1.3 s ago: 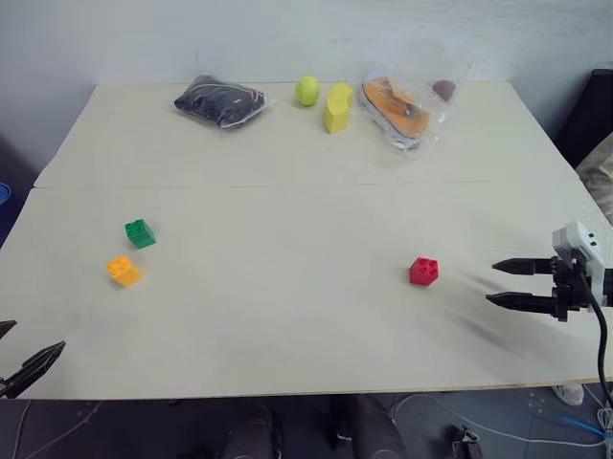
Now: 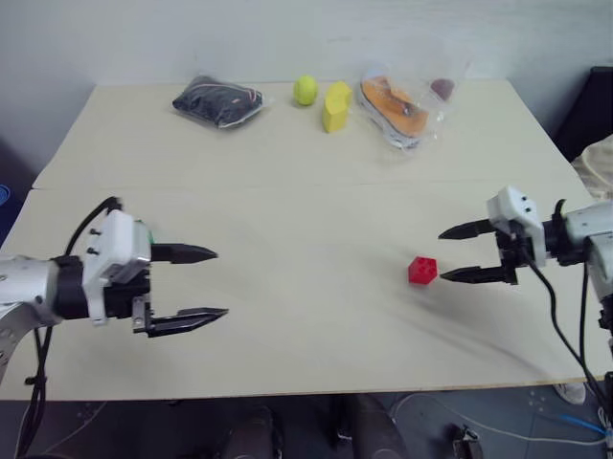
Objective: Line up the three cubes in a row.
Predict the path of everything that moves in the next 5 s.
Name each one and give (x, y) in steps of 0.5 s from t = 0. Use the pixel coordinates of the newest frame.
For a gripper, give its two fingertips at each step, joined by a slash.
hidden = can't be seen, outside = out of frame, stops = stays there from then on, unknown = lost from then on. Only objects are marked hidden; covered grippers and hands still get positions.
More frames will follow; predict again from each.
red cube brick: (423, 271) (411, 274) (380, 285) (360, 291) (351, 294) stops
green cube brick: (140, 233) hidden (140, 233) (145, 230) (147, 229) (147, 229) (147, 229) (147, 229) (153, 229) (160, 229) (261, 273)
left gripper: (218, 255)/(229, 311) (250, 251)/(254, 311) (267, 251)/(267, 313) (272, 256)/(272, 316) (237, 250)/(236, 297) (176, 237)/(173, 264) (139, 222)/(135, 230) (166, 215)/(167, 222) (173, 218)/(176, 226) (172, 219)/(172, 228) (279, 271)/(281, 293)
right gripper: (438, 237)/(440, 276) (412, 256)/(414, 287) (377, 274)/(375, 300) (357, 279)/(355, 307) (349, 266)/(347, 299) (349, 241)/(347, 282) (345, 222)/(344, 268) (337, 229)/(334, 277) (332, 233)/(328, 282) (337, 231)/(333, 281) (383, 273)/(390, 325)

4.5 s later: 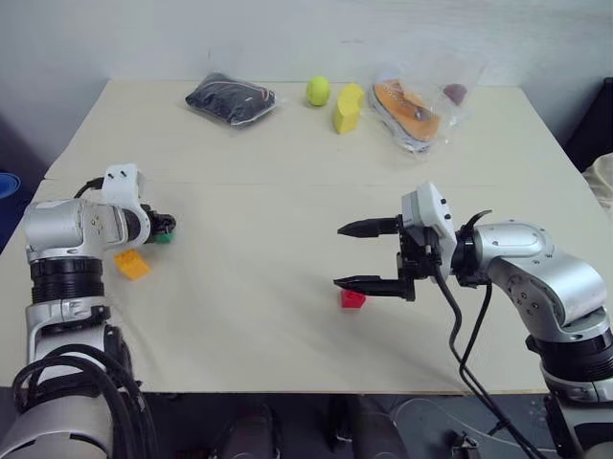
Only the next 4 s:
green cube brick: (160, 229) (261, 273) (285, 285) (285, 290) (283, 291) stops
orange cube brick: (130, 265) hidden (143, 259) (143, 259) (140, 261) (137, 262) (142, 265) (148, 268) (171, 278)
left gripper: (172, 219)/(172, 228) (279, 271)/(281, 293) (300, 285)/(296, 306) (302, 283)/(300, 314) (170, 287)/(189, 316) (69, 285)/(104, 315) (102, 276)/(127, 302) (136, 267)/(150, 289) (177, 269)/(183, 292)
right gripper: (337, 231)/(333, 281) (383, 273)/(390, 325) (400, 281)/(398, 331) (396, 272)/(391, 320) (389, 252)/(388, 301) (383, 238)/(387, 286) (382, 243)/(385, 291) (382, 247)/(383, 297) (385, 256)/(387, 307)

